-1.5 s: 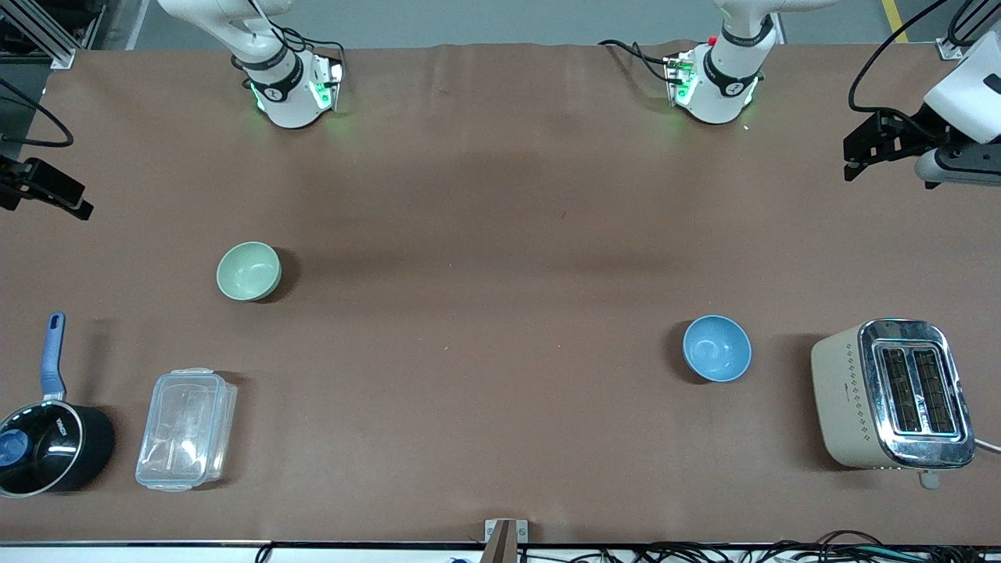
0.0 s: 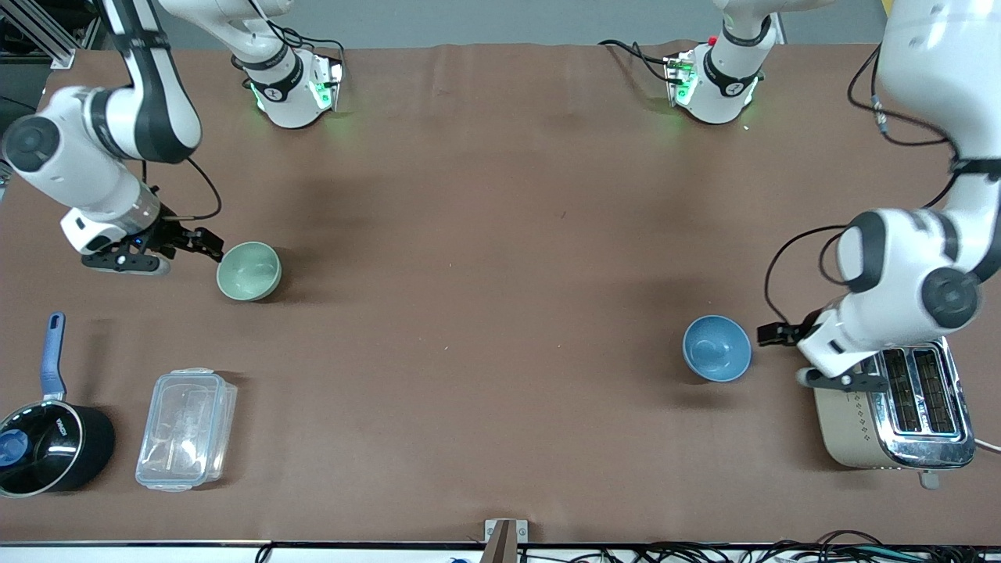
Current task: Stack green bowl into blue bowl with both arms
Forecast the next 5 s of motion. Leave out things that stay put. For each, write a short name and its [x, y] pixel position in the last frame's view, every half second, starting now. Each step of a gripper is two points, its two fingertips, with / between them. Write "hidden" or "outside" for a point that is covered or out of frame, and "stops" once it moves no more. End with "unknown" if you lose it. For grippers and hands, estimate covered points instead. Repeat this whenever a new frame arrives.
green bowl: [249, 271] [249, 271] [245, 271] [227, 272] [217, 274] [306, 279] [394, 283] [474, 287] stops
blue bowl: [716, 347] [717, 347] [694, 342] [595, 322] [501, 303] [477, 298] [475, 298] [475, 299] hidden hidden [475, 299]
robot's left gripper: [763, 342]/[810, 346] [739, 346]/[771, 349] [744, 348]/[746, 348] [668, 354]/[670, 354] [525, 301]/[527, 301] [501, 300]/[511, 300] [582, 339]/[628, 332] [743, 306]/[802, 298] [805, 248]/[871, 247] [813, 197]/[878, 197] [813, 192]/[878, 192]
robot's right gripper: [174, 255]/[218, 258] [196, 259]/[233, 263] [215, 265]/[234, 267] [223, 265]/[226, 266] [182, 273]/[184, 273] [270, 274]/[272, 275] [381, 266]/[383, 267] [450, 271]/[452, 272] [453, 282]/[455, 283] stops

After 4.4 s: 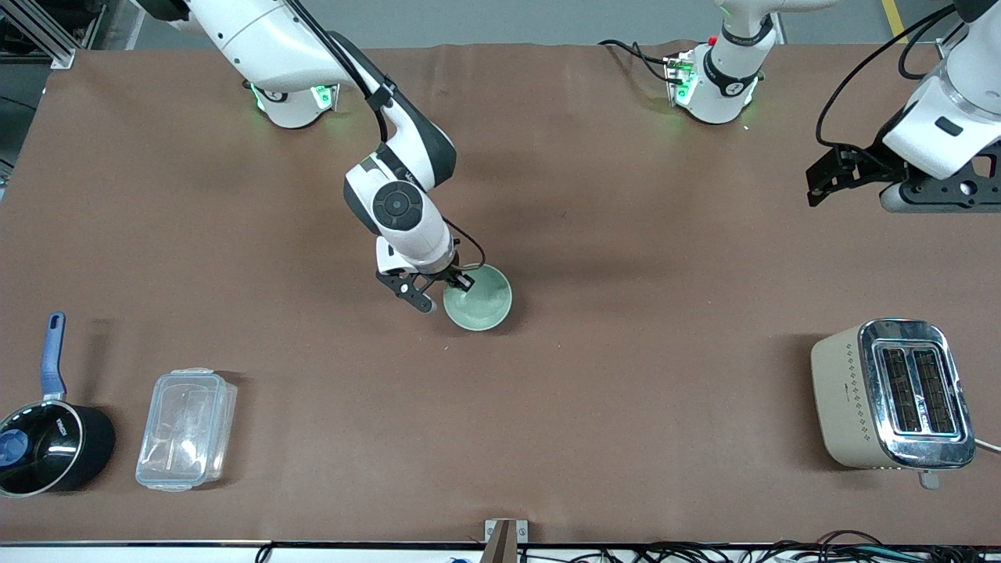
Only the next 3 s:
robot's right gripper: [453, 281]/[455, 282] [454, 276]/[458, 279] [419, 276]/[449, 297] [251, 263]/[302, 282] [63, 230]/[127, 244] outside/[38, 207] outside/[46, 211]

